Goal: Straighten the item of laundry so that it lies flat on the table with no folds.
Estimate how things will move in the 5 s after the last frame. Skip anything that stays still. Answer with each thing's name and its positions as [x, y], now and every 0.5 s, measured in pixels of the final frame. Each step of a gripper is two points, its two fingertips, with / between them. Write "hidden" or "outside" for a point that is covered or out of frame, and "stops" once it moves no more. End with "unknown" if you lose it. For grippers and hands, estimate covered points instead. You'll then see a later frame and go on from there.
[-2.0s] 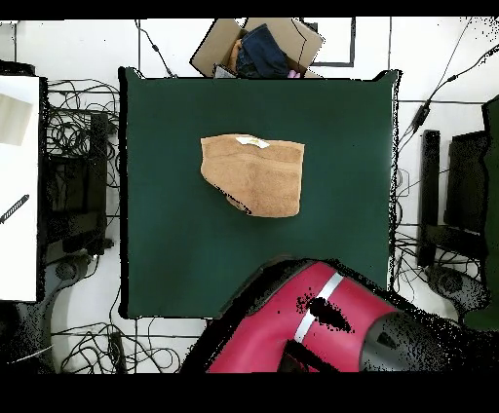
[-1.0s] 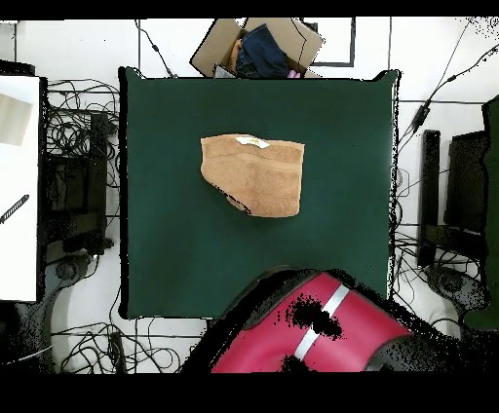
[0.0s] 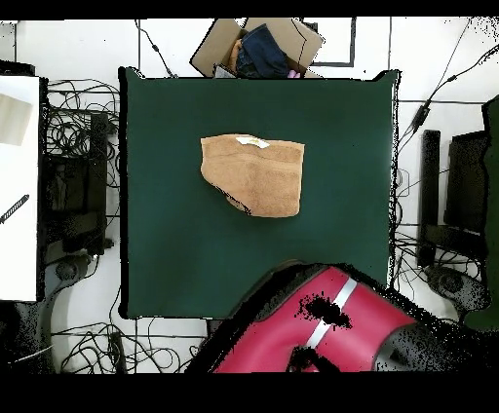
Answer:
gripper: [301, 387]/[315, 383] [301, 385]/[315, 382] [297, 374]/[310, 371] [294, 364]/[307, 361] [288, 352]/[300, 348] [278, 335]/[289, 330] [270, 329]/[281, 322] [264, 327]/[275, 320] [258, 329]/[269, 322] [256, 325]/[268, 317] [252, 310]/[264, 303]

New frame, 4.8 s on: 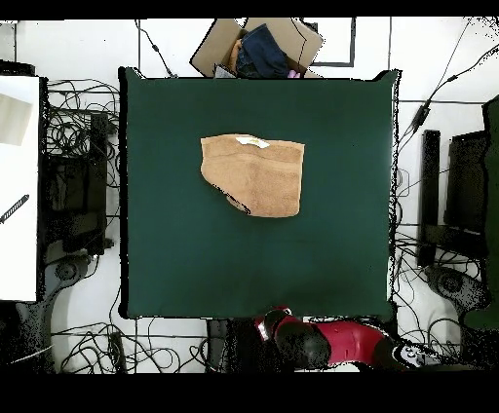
gripper: [254, 315]/[266, 308] [250, 305]/[261, 297] [248, 302]/[259, 293] [243, 297]/[254, 288] [235, 302]/[247, 294] [240, 291]/[252, 284] [244, 282]/[256, 276] [248, 274]/[260, 269] [252, 267]/[265, 262] stops

